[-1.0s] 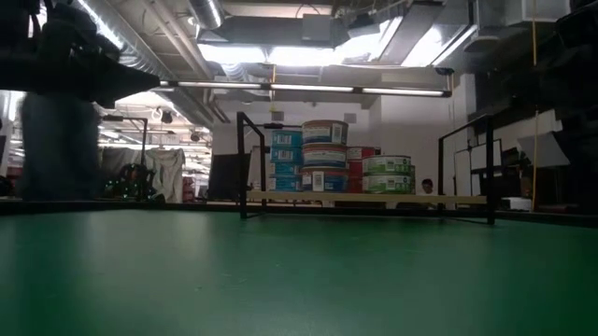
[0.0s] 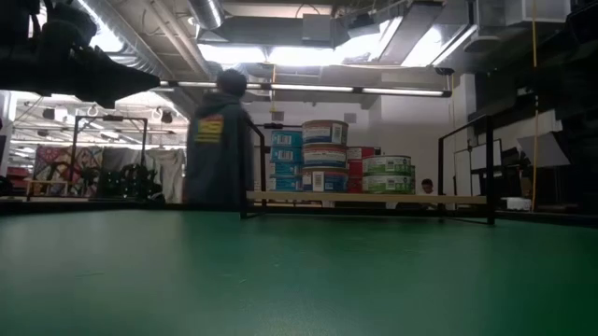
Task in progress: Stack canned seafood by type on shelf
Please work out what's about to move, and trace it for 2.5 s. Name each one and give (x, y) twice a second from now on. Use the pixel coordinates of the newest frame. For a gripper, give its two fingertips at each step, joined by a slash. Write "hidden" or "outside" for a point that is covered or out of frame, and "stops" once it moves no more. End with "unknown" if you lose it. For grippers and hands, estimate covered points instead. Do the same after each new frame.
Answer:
robot's right gripper: (529, 78)/(528, 79) (531, 77)/(530, 77) (495, 94)/(495, 94) stops

